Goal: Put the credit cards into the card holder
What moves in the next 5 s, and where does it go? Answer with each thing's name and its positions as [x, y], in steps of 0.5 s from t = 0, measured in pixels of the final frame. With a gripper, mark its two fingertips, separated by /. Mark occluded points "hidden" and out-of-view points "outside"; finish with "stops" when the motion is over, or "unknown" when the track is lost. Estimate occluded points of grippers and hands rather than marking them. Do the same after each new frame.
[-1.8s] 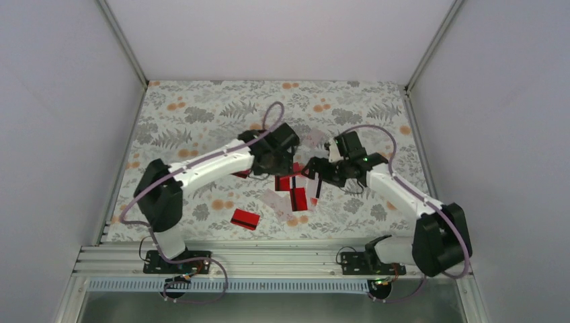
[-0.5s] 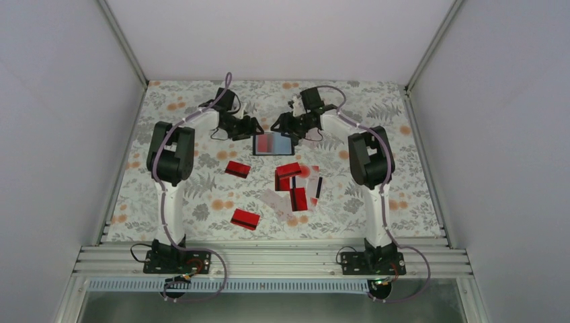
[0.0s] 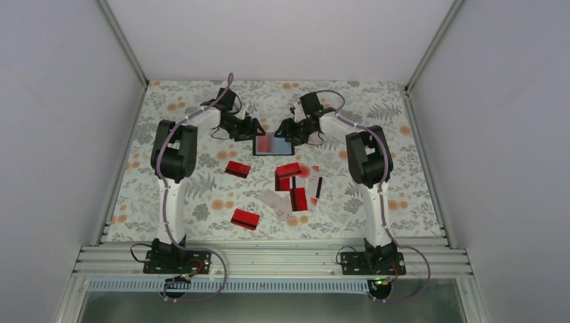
black card holder: [273, 144] [273, 144] [274, 143] [275, 141] [273, 142] [273, 143] [273, 143] [277, 144] [282, 144] [286, 144] [289, 145]
robot's left gripper: [253, 138]/[265, 134] [254, 138]/[265, 133] [257, 135]/[268, 130] [269, 123]/[279, 118] [275, 127]/[287, 123] [251, 129]/[268, 127] [259, 135]/[272, 131] [266, 139]/[277, 134] [268, 134]/[280, 130] [285, 136]/[296, 134] [291, 142]/[298, 140]
robot's right gripper: [276, 136]/[287, 140] [276, 136]/[286, 141] [276, 136]/[286, 141] [276, 136]/[286, 141] [276, 137]/[286, 141] [277, 138]/[286, 142] [277, 138]/[287, 142] [276, 138]/[285, 142] [276, 138]/[285, 143] [294, 136]/[304, 142] [309, 141]/[318, 148]

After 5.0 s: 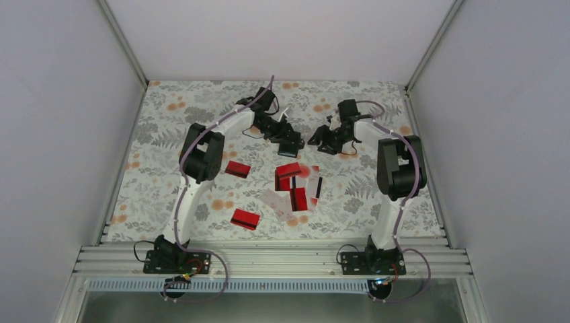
robot's right gripper: [309, 143]/[318, 149] [306, 146]/[313, 151] [302, 142]/[308, 146] [298, 140]/[302, 143] [296, 139]/[299, 142] [293, 137]/[296, 140] [287, 133]/[290, 135] [290, 135]/[294, 137] [291, 135]/[294, 137] [298, 131]/[302, 133] [297, 139]/[300, 141]

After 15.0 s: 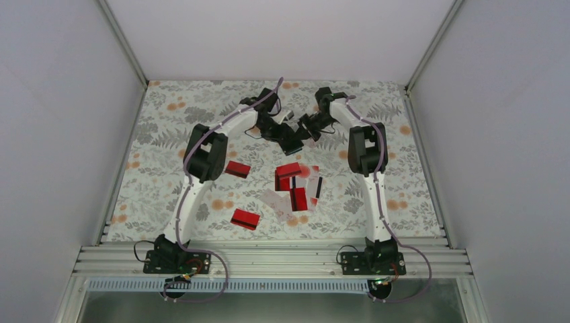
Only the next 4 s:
robot's left gripper: [289, 144]/[289, 144] [283, 139]/[286, 140] [265, 115]/[275, 118] [240, 97]/[263, 103] [196, 92]/[228, 98] [170, 137]/[198, 139] [174, 139]/[199, 142] [174, 136]/[201, 140] [173, 135]/[201, 138]
robot's right gripper: [292, 144]/[293, 145] [292, 142]/[293, 143] [293, 140]/[293, 140] [297, 117]/[304, 121] [325, 95]/[353, 98] [344, 136]/[372, 137] [350, 148]/[376, 148] [349, 140]/[375, 138] [349, 139]/[375, 137]

